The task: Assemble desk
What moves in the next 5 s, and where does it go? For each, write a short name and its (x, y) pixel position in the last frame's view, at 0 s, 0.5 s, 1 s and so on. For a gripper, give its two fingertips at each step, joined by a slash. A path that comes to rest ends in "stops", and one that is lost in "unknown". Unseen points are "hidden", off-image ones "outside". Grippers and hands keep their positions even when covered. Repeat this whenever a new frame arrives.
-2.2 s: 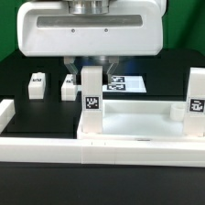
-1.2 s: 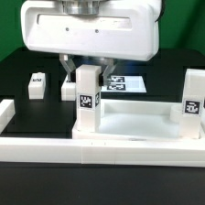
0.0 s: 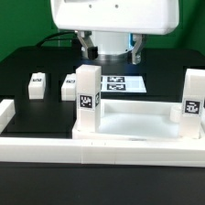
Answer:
white desk top: (140, 124) (140, 124) (140, 124) (140, 124) (140, 124) (140, 124) (140, 124) (140, 124) (141, 123) (143, 122) (137, 119)
white desk leg: (88, 99) (88, 99) (88, 99) (88, 99) (88, 99) (88, 99) (88, 99) (88, 99) (90, 99) (93, 99) (93, 99)
white desk leg: (193, 104) (193, 104) (193, 104) (193, 104) (193, 104) (193, 104) (193, 104) (193, 104) (194, 103) (196, 101) (190, 95)
gripper: (95, 58)/(129, 62) (100, 61)/(132, 66) (112, 67)/(131, 75) (120, 67)/(131, 77) (123, 77)/(127, 89) (124, 85)/(128, 97) (121, 94)/(125, 109) (119, 100)/(122, 115) (120, 105)/(121, 110) (119, 106)/(119, 108) (112, 104)/(113, 106)

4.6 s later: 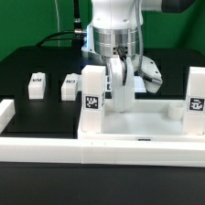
white desk top: (143, 122) (135, 119) (132, 116) (129, 113) (125, 109) (122, 107) (129, 106) (138, 112) (136, 111) (127, 111) (118, 113)
white desk leg: (93, 99) (93, 98) (98, 99) (113, 98) (131, 94) (148, 88) (159, 85) (170, 91) (171, 89) (174, 86) (168, 84)
white desk leg: (196, 101) (189, 94) (186, 89) (181, 83) (170, 75) (155, 67) (148, 64) (152, 67) (143, 66) hidden hidden
gripper: (119, 106)/(119, 108) (109, 104)/(110, 105) (101, 103)/(102, 105) (93, 103)/(95, 105) (87, 103)/(90, 104) (86, 104)/(89, 104) (89, 105)/(93, 105) (96, 116)/(100, 116) (94, 116)/(97, 115) (101, 122)/(104, 121) (97, 122)/(99, 121)

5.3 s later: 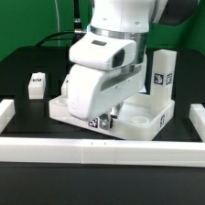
white desk top: (112, 113) (95, 113) (103, 116) (119, 120) (135, 121) (142, 122) stops
white desk leg: (163, 82) (143, 78) hidden hidden hidden hidden hidden hidden (182, 82) stops
white desk leg: hidden (62, 70) (66, 74) (73, 77) (90, 78) (96, 79) stops
white desk leg: (70, 87) (66, 87) stops
gripper: (106, 126)/(107, 124) (106, 128)/(107, 127) (128, 133)/(127, 131) (135, 135)/(134, 133) (156, 138)/(155, 136) (160, 139)/(159, 135) (156, 124)/(154, 106) (129, 102)/(131, 85) (126, 101)/(131, 85) (104, 98)/(128, 85) (93, 95)/(127, 87)

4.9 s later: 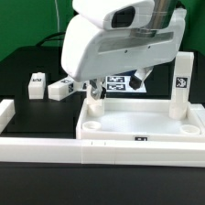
gripper: (100, 96)/(131, 88) (70, 93)/(108, 86) (44, 88)/(82, 79) (20, 91)/(58, 83) (15, 86)/(50, 86) (18, 90)/(53, 90) (20, 89)/(51, 91) (21, 85)/(50, 88) (27, 85)/(54, 88) (32, 84)/(58, 86) (35, 84)/(60, 87)

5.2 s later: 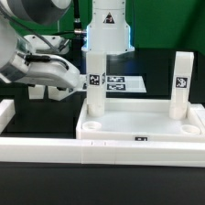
white desk leg: (65, 87) (65, 87) (65, 87) (65, 87) (65, 87) (66, 88) (66, 88) (66, 88) (61, 87) (55, 86) (48, 85)
white desk leg: (37, 86) (37, 86) (39, 83) (39, 83) (39, 83) hidden hidden hidden hidden hidden (39, 82)
gripper: (35, 85)/(60, 87) (39, 88)/(65, 90) (41, 86)/(65, 88) (40, 88)/(65, 91) (43, 89)/(67, 93) (45, 89)/(69, 93) (45, 89)/(69, 94) (52, 91)/(62, 93) (45, 89)/(57, 90) (38, 82)/(50, 81) (32, 87)/(45, 86)

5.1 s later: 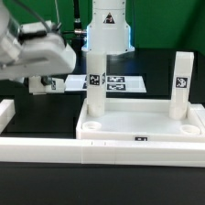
white desk leg: (47, 85) (42, 83) (38, 81) (33, 79) (64, 72) (87, 69) (113, 70) (138, 73) (147, 73) (163, 77) (162, 78)
gripper: (30, 82)/(43, 81) (16, 67)/(30, 66) (18, 56)/(33, 56) (23, 54)/(39, 55) (61, 42)/(80, 41) (65, 42)/(84, 42) (118, 43)/(137, 42) (124, 42)/(144, 42) (138, 44)/(158, 43) (154, 48)/(174, 48) (154, 48)/(175, 48)

